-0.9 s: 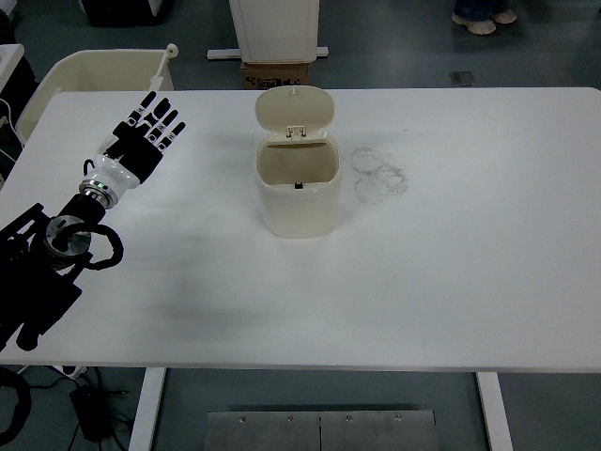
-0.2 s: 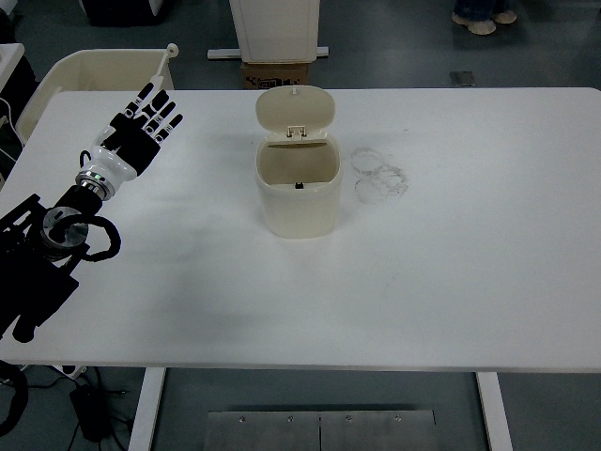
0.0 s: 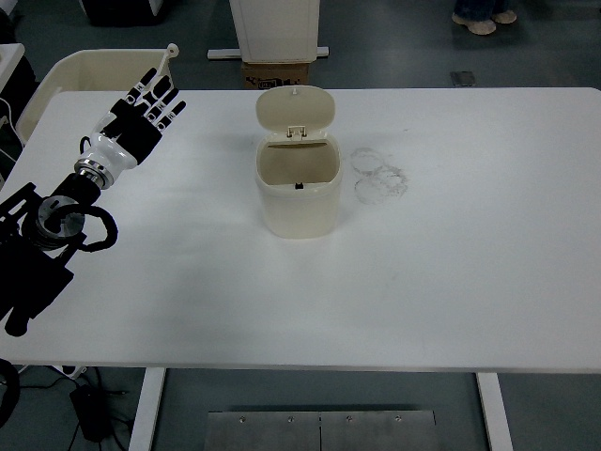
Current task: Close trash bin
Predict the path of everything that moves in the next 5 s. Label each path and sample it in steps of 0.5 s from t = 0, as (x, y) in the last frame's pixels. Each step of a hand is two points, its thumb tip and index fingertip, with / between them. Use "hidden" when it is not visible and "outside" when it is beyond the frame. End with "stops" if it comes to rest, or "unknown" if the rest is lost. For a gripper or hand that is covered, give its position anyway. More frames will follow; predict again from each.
small cream trash bin with hinged lid: (298, 164) (298, 164) (298, 164) (298, 164) (298, 164) (298, 164) (298, 164) (298, 164) (298, 165) (299, 173) (299, 181)
black and white robot hand: (168, 77)/(155, 69) (151, 72)/(138, 52) (169, 77)/(152, 46) (178, 82)/(176, 29) (196, 94)/(204, 20) (205, 98)/(231, 16) (240, 124)/(278, 49) (259, 129)/(293, 56) (292, 140)/(329, 65) (305, 164)/(350, 91) (301, 191)/(344, 122)

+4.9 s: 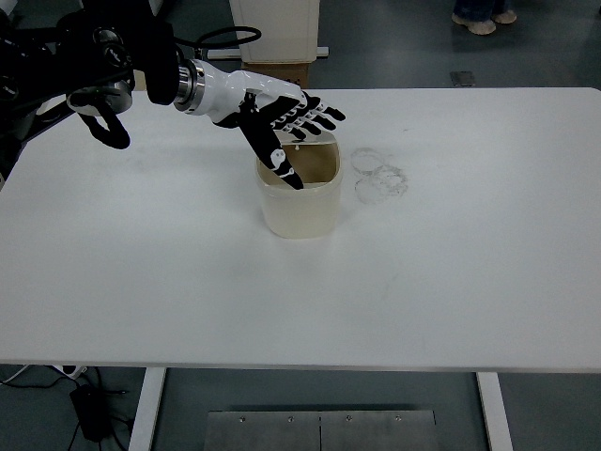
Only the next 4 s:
black and white robot hand: (301, 188)/(345, 118) (296, 213)/(339, 146) (288, 227)/(334, 162) (286, 219)/(331, 155) (293, 104)/(319, 27) (235, 32)/(235, 6) (166, 16)/(153, 0) (163, 60)/(145, 39) (146, 88)/(131, 78)

